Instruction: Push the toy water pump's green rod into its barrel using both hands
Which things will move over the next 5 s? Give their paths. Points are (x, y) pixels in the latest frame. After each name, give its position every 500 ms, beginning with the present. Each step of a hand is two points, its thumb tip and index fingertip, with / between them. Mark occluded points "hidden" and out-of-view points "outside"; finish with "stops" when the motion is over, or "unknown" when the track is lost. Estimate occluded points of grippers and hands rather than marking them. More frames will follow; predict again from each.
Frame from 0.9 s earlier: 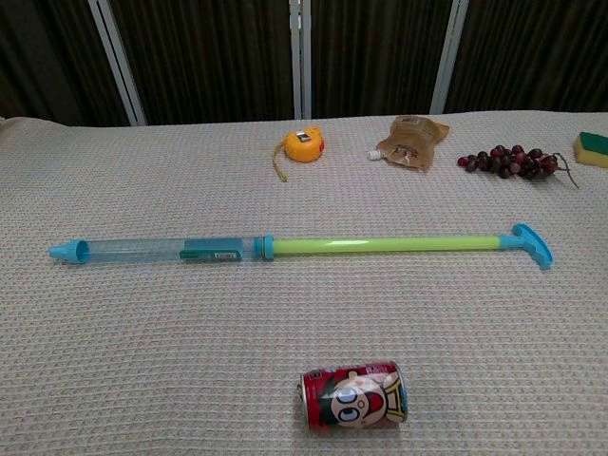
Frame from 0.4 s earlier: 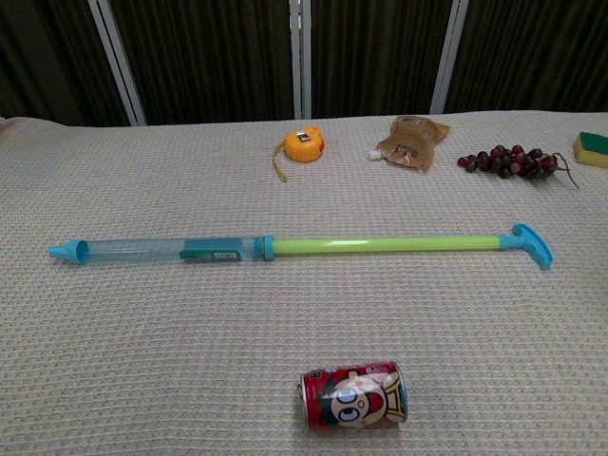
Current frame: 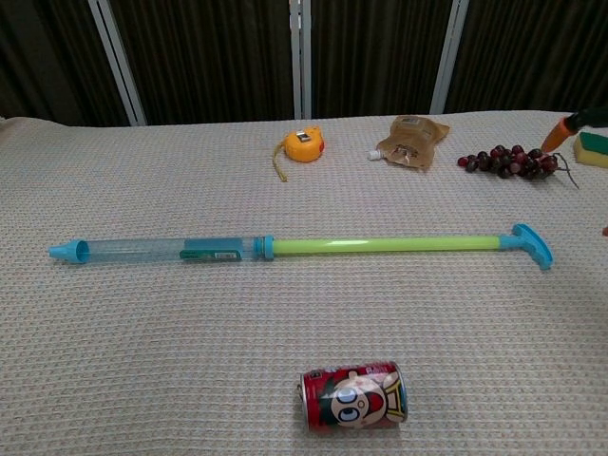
blue and green toy water pump: (300, 247) (300, 247) (300, 247) (300, 247) (298, 247) (298, 248) (296, 248) (296, 247) (301, 246) (303, 241) (308, 227)
left robot hand: outside outside outside outside outside (44, 264)/(86, 162) (90, 273)/(121, 213) (114, 276)/(134, 237) (120, 281)/(137, 245) (124, 265)/(134, 245) (137, 250)/(145, 230)
right robot hand: (603, 232)/(543, 150) (490, 245)/(461, 204) (496, 250)/(478, 225) (499, 253)/(483, 231) (496, 251)/(488, 235) (496, 249)/(491, 233) (495, 246)/(489, 230) (496, 243)/(488, 227) (500, 240)/(494, 224) (502, 237)/(496, 221) (486, 229)/(481, 212)

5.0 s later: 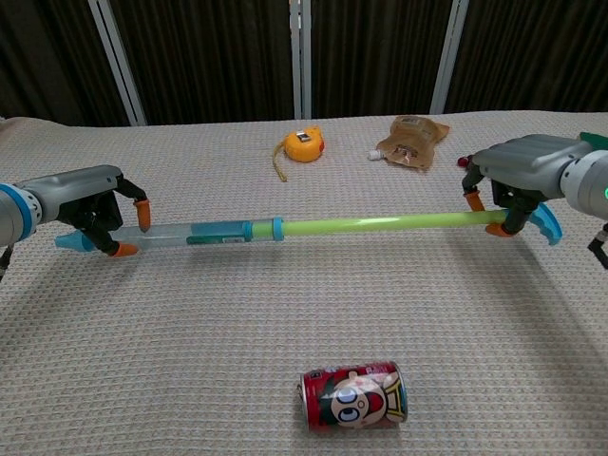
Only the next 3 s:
left robot hand: (137, 250)/(145, 230) (170, 247)/(179, 227) (204, 243)/(212, 221) (205, 243)/(220, 214) (176, 227)/(196, 180) (131, 202)/(153, 138) outside
right robot hand: (486, 229)/(481, 212) (442, 225)/(445, 210) (405, 228)/(409, 212) (411, 236)/(387, 190) (453, 229)/(406, 155) (510, 210)/(456, 121) outside

